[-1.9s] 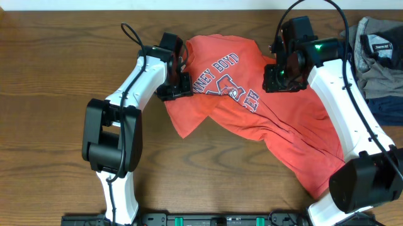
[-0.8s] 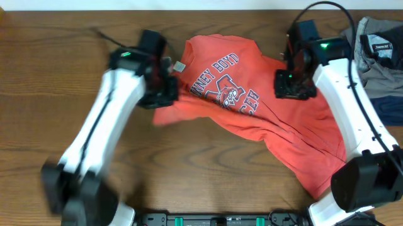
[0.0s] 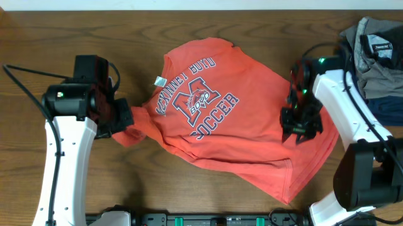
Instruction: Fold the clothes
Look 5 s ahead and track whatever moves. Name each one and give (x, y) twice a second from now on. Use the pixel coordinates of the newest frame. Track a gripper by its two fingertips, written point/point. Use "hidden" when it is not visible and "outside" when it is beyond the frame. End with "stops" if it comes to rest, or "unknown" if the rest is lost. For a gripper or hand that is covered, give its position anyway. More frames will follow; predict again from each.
red soccer T-shirt: (234, 118) (234, 118) (234, 118) (233, 113) (226, 100) (212, 91) (216, 102) (227, 73) (191, 30) (203, 44) (239, 83)
robot's left gripper: (120, 125)/(121, 125) (121, 127)/(122, 126) (121, 127)/(122, 126) (121, 124)/(122, 124) (99, 80)/(100, 79) (53, 80)/(54, 80) (51, 69)/(52, 68) outside outside (97, 43)/(98, 43) (122, 127)/(122, 127)
robot's right gripper: (282, 143)/(293, 145) (271, 161)/(283, 166) (270, 167)/(281, 175) (282, 165)/(282, 165) (321, 94)/(321, 94) (392, 66)/(392, 66) (402, 61)/(402, 61) (344, 5)/(344, 5) outside (365, 31)/(365, 31) (348, 121)/(348, 121)

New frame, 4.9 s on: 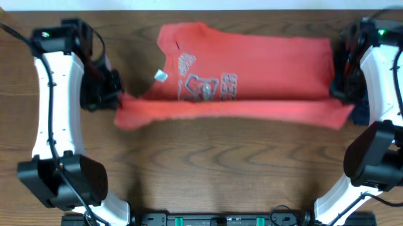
red soccer T-shirt: (239, 78) (239, 99) (239, 100) (238, 97) stops
robot's left gripper: (120, 113)/(120, 113) (116, 153)/(116, 152) (111, 129)/(112, 128) (135, 94)/(136, 94) (143, 86)/(144, 86) (160, 83)/(161, 83) (174, 83)/(178, 83) (152, 89)/(177, 88) (159, 81)/(184, 78) (172, 84)/(186, 83) (185, 77)/(185, 77)
robot's right gripper: (347, 110)/(347, 110) (344, 151)/(344, 151) (344, 137)/(344, 137) (341, 115)/(341, 115) (344, 107)/(346, 108) (329, 129)/(331, 130) (326, 134)/(327, 135) stops

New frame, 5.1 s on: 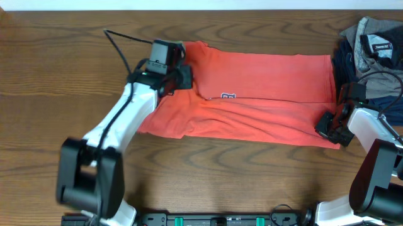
red soccer T-shirt: (238, 95) (239, 95) (240, 96) (241, 97) (241, 100) (239, 108) (235, 118) stops
robot's left gripper: (188, 74)/(188, 74) (199, 87)/(202, 87) (176, 82)/(191, 81) (130, 107)/(153, 99) (137, 127)/(155, 119) (139, 149)/(140, 149) (134, 163)/(136, 162) (122, 101)/(145, 88) (137, 57)/(160, 50) (163, 69)/(183, 65) (173, 73)/(173, 73)
robot's right gripper: (325, 135)/(327, 136) (325, 135)/(327, 137) (324, 137)/(327, 138) (322, 142)/(327, 145) (322, 143)/(326, 145) (323, 153)/(328, 155) (332, 168)/(334, 169) (333, 128)/(346, 137) (321, 118)/(333, 127) stops

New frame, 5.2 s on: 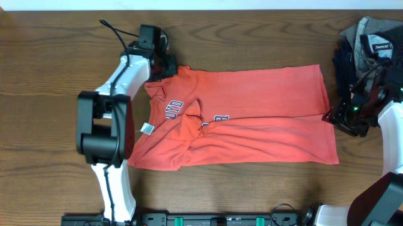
red soccer T-shirt: (235, 118) (235, 118) (235, 118) (235, 118) (235, 122) (234, 132) (233, 141) (233, 141) (233, 141) (232, 141) (229, 141)
robot's left gripper: (171, 69)/(172, 69) (168, 71)/(168, 71) (168, 75)/(168, 75) (167, 77)/(168, 77) (165, 88)/(166, 87) (157, 119)/(158, 119) (158, 129)/(160, 129) (149, 147)/(162, 143) (161, 137)/(172, 133) (171, 142)/(180, 139) (173, 136)/(184, 133)
robot's right gripper: (324, 118)/(334, 124) (312, 76)/(329, 81) (309, 66)/(326, 72) (315, 69)/(315, 69) (326, 78)/(326, 78) (347, 117)/(347, 117) (349, 129)/(349, 129) (359, 136)/(362, 138) (346, 135)/(353, 139) (326, 140)/(344, 150) (320, 139)/(341, 150)

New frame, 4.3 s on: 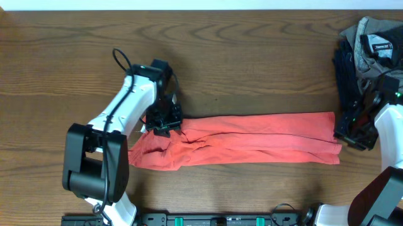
red soccer T-shirt: (233, 141) (230, 141) (227, 141) (225, 141) (225, 141) (230, 140) (224, 141) (214, 142) stops
robot's left gripper: (171, 136)/(180, 135) (175, 136)/(187, 132) (151, 133)/(169, 127) (145, 131)/(167, 124) (145, 131)/(167, 124) (145, 131)/(167, 124) (144, 131)/(167, 124) (144, 133)/(167, 126) (144, 133)/(167, 126) (139, 136)/(166, 128) (145, 145)/(171, 138)
robot's right gripper: (335, 139)/(347, 145) (322, 137)/(343, 149) (320, 137)/(342, 146) (312, 138)/(329, 145) (317, 140)/(317, 140) (335, 126)/(335, 126) (288, 123)/(288, 123) (255, 131)/(255, 131) (234, 131)/(249, 128) (254, 127)/(271, 125) (256, 127)/(273, 125)

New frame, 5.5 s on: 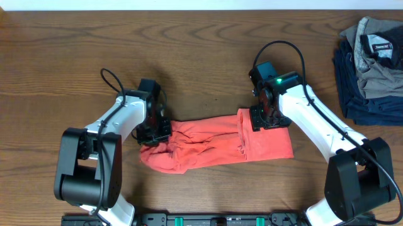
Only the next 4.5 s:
red soccer T-shirt: (217, 141) (178, 129) (184, 123) (201, 128) stops
robot's left gripper: (162, 144)/(166, 143) (124, 119)/(125, 118) (165, 100)/(166, 99) (206, 112)/(208, 112) (210, 120)/(223, 120) (155, 88)/(169, 83) (151, 101)/(167, 95) (157, 102)/(172, 97) (166, 93)/(184, 88) (183, 105)/(201, 104)
robot's right gripper: (256, 127)/(273, 125) (284, 117)/(302, 118) (297, 118)/(316, 120) (297, 119)/(316, 121) (292, 118)/(314, 121) (233, 100)/(245, 95) (207, 137)/(214, 135) (244, 139)/(250, 138) (225, 105)/(238, 103) (214, 151)/(221, 149)

